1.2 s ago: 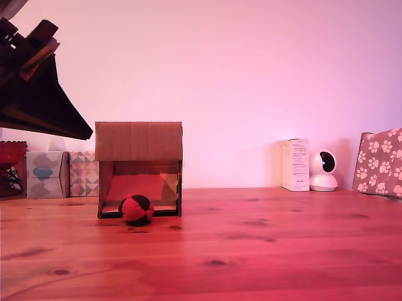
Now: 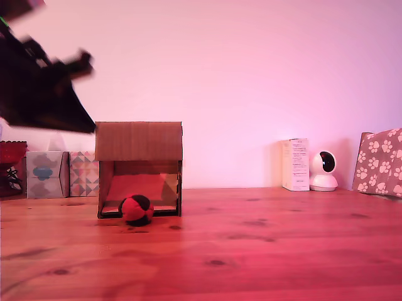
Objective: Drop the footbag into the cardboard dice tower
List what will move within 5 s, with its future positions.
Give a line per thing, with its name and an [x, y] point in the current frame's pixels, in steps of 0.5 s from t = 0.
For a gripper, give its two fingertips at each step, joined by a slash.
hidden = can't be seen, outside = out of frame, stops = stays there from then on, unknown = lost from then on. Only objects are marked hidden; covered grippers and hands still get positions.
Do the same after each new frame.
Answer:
red and black footbag: [136, 210] [136, 210] [136, 210] [136, 210] [135, 211] [136, 205] [111, 165] [108, 129] [122, 100] [135, 88] [138, 139]
gripper: [92, 125]/[93, 125] [107, 160]/[121, 158] [100, 193]/[141, 190] [112, 193]/[150, 191] [122, 210]/[147, 208] [133, 209]/[141, 209] [121, 163]/[129, 162] [86, 63]/[95, 60] [106, 37]/[114, 35] [137, 81]/[143, 80] [135, 81]/[143, 80]

